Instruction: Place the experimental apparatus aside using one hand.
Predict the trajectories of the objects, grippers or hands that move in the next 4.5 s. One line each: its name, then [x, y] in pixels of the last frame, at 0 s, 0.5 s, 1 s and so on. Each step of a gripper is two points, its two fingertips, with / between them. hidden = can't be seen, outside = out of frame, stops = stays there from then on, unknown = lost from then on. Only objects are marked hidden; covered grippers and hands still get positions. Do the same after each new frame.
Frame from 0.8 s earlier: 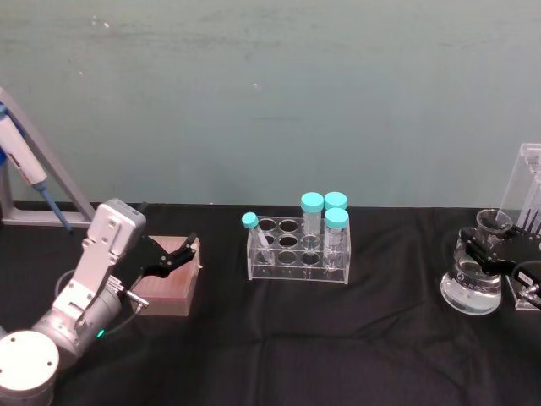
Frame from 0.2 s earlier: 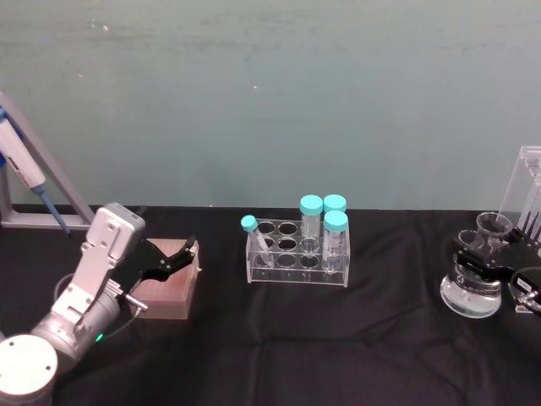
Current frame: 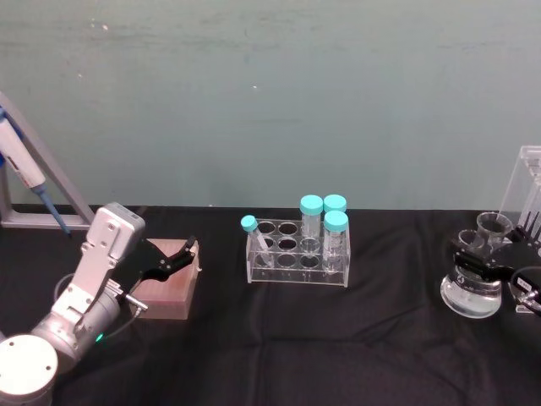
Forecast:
robot's right gripper: [455, 243]/[498, 225] [455, 242]/[498, 224] [457, 239]/[500, 220] [459, 235]/[503, 216] [463, 230]/[508, 211] [465, 220]/[511, 200] [446, 213]/[490, 186] [422, 246]/[456, 208] [426, 296]/[452, 256] [429, 319]/[455, 282]

